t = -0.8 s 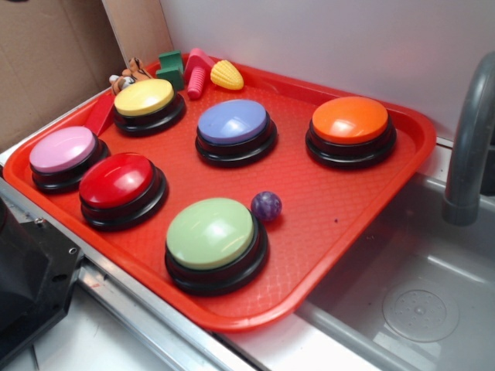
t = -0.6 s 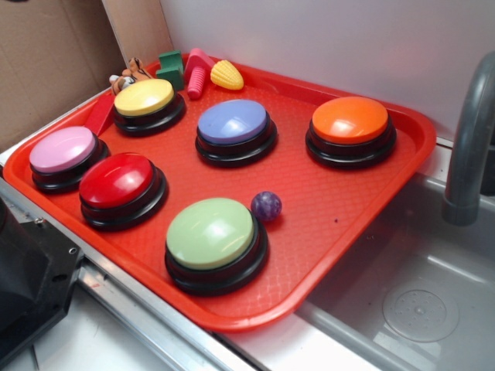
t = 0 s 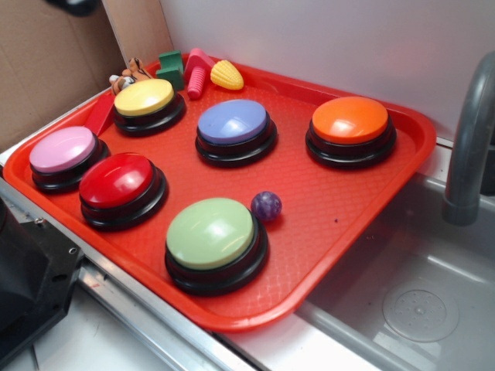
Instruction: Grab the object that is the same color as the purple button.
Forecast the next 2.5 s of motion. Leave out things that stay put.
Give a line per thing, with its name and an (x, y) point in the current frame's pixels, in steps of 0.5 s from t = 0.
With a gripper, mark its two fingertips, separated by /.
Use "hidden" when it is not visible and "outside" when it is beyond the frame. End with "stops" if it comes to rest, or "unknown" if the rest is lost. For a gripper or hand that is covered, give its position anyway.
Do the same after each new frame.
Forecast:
purple marbled ball: (266, 206) (266, 206) (266, 206) (266, 206) (267, 207) (267, 175)
robot's right gripper: outside/(93, 13) (179, 61)/(224, 81) (236, 144)/(284, 165) (259, 203)/(306, 229) (270, 209)/(303, 229) (270, 189)/(301, 208)

